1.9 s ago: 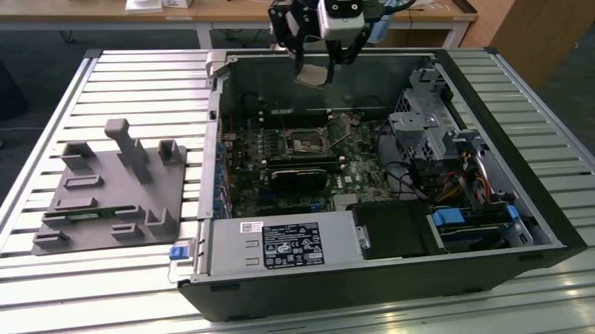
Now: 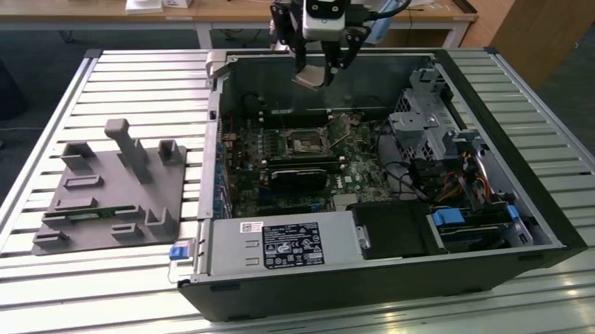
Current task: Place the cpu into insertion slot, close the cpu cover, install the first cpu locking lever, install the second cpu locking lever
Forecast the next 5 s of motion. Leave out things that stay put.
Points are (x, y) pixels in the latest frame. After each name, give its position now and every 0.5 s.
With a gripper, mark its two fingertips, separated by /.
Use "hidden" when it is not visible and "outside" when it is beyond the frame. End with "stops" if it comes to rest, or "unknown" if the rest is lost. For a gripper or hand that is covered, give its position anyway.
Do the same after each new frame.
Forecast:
gripper: (325, 91)/(302, 80) (325, 92)/(302, 80) (325, 93)/(303, 81) (324, 94)/(304, 81) (324, 96)/(306, 81) (324, 97)/(307, 82) (324, 98)/(308, 82) (323, 99)/(309, 83) stops

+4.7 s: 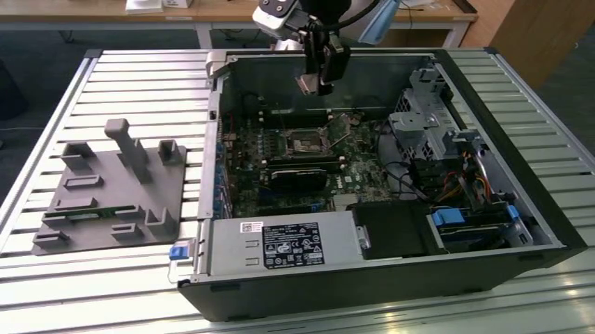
gripper: (322, 102)/(312, 84) (321, 103)/(313, 85) (320, 104)/(314, 86) (319, 105)/(315, 87) (318, 106)/(316, 88) (317, 107)/(316, 89) (317, 109)/(315, 91) stops

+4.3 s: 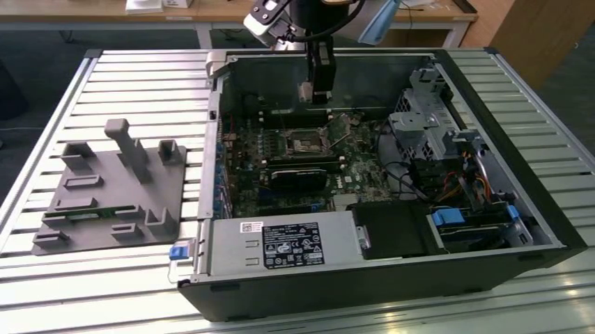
silver cpu chip: (315, 93) (315, 94) (315, 96) (314, 97) (314, 99) (314, 101) (314, 102) (313, 104) stops
gripper: (317, 111)/(314, 93) (317, 113)/(314, 95) (317, 114)/(314, 96) (317, 116)/(314, 98) (317, 117)/(314, 99) (316, 120)/(313, 102) (316, 121)/(313, 103) stops

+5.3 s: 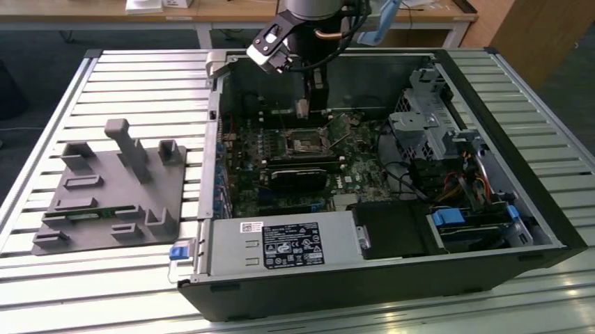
silver cpu chip: (311, 109) (311, 111) (311, 114) (311, 117) (311, 120) (311, 123) (310, 125) (310, 127) (310, 130) (310, 132) (310, 136)
gripper: (313, 125)/(311, 108) (313, 127)/(310, 110) (313, 130)/(309, 113) (313, 133)/(310, 117) (313, 136)/(309, 119) (312, 139)/(309, 122) (312, 141)/(309, 125) (312, 144)/(309, 127) (312, 145)/(308, 129) (311, 147)/(308, 131) (311, 150)/(308, 134)

